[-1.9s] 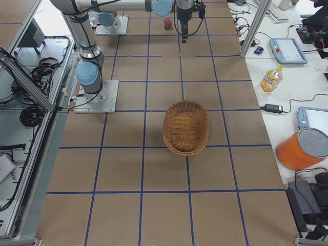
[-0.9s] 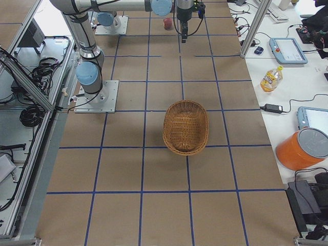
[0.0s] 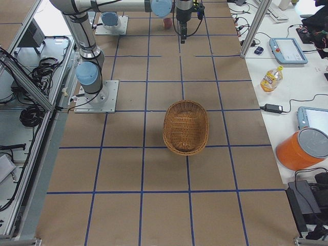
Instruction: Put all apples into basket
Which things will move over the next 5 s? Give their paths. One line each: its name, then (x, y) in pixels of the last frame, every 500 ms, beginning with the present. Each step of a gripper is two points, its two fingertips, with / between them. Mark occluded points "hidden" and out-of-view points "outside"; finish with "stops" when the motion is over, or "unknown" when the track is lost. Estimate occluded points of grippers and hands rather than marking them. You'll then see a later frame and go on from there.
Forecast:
red apple: (168, 23) (168, 23) (168, 23) (168, 26) (170, 33) (171, 41) (172, 47) (173, 49) (174, 52) stops
robot's left gripper: (166, 6)/(167, 11) (164, 15)/(165, 20) (166, 18)/(166, 23) (167, 20)/(168, 25) (171, 19)/(172, 24) (171, 34)/(173, 39) (172, 47)/(173, 51) (177, 44)/(178, 50) (181, 21)/(182, 26) outside/(176, 3) outside/(172, 1)

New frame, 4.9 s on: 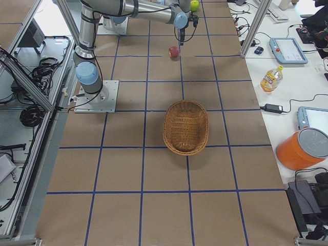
red apple: (174, 52) (174, 52) (175, 51) (176, 50) (178, 56) (183, 84) (188, 112) (188, 128) (185, 135) (183, 142) (182, 144)
dark red apple: hidden (171, 5) hidden hidden hidden hidden (183, 39) (183, 42) (183, 46) (183, 51) (183, 52)
robot's left gripper: outside/(173, 1) outside/(171, 4) (173, 3)/(170, 7) (173, 5)/(170, 9) (171, 3)/(170, 7) (175, 9)/(175, 13) (181, 28)/(185, 33) (181, 41)/(184, 47) (181, 45)/(184, 51) (186, 36)/(190, 42) (189, 11)/(192, 16)
robot's right gripper: (182, 37)/(182, 45) (179, 44)/(180, 52) (173, 46)/(175, 54) (173, 48)/(174, 54) (180, 47)/(181, 54) (190, 75)/(190, 83) (188, 106)/(190, 116) (188, 131)/(192, 142) (185, 126)/(190, 141) (188, 91)/(192, 105) (188, 60)/(189, 71)

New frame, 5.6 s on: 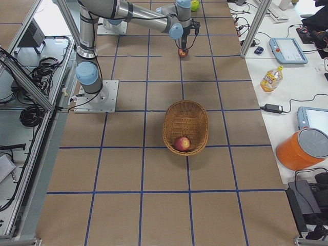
dark red apple: (183, 52) (183, 52) (183, 52) (183, 53) (186, 60) (188, 66) (188, 84) (182, 111) (179, 117) (177, 124) (175, 127)
green apple: (194, 6) (194, 6) (194, 6) (194, 6) hidden hidden hidden (187, 42) hidden hidden hidden
robot's left gripper: outside outside/(194, 2) (195, 0)/(194, 5) (194, 3)/(193, 8) (194, 2)/(194, 6) (198, 6)/(198, 11) (193, 23)/(194, 29) (184, 41)/(185, 48) (183, 44)/(184, 51) (187, 9)/(189, 15) outside
robot's right gripper: (185, 43)/(184, 52) (182, 42)/(182, 50) (183, 43)/(183, 51) (184, 46)/(184, 55) (183, 48)/(184, 55) (186, 51)/(187, 59) (191, 79)/(194, 89) (179, 109)/(183, 122) (178, 117)/(182, 131) (179, 111)/(183, 124) (183, 76)/(187, 88)

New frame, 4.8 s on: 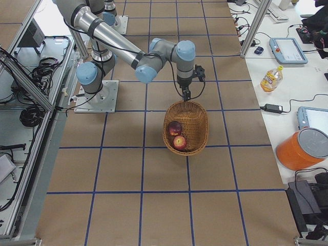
green apple: hidden (183, 52) (183, 52) (183, 52) (183, 52) (183, 52) (186, 52) (185, 66) (183, 90) (181, 114) (178, 116)
robot's right gripper: (182, 89)/(186, 102) (187, 57)/(188, 68) (188, 41)/(187, 50) (185, 43)/(184, 51) (185, 46)/(184, 55) (184, 48)/(183, 56) (185, 45)/(185, 53) (186, 63)/(188, 73) (184, 98)/(188, 110) (181, 106)/(184, 119) (178, 93)/(182, 106)

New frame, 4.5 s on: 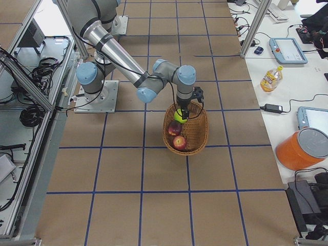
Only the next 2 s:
robot's right gripper: (181, 106)/(184, 119) (178, 90)/(182, 103) (178, 54)/(179, 66) (175, 37)/(175, 48) (175, 35)/(174, 46)

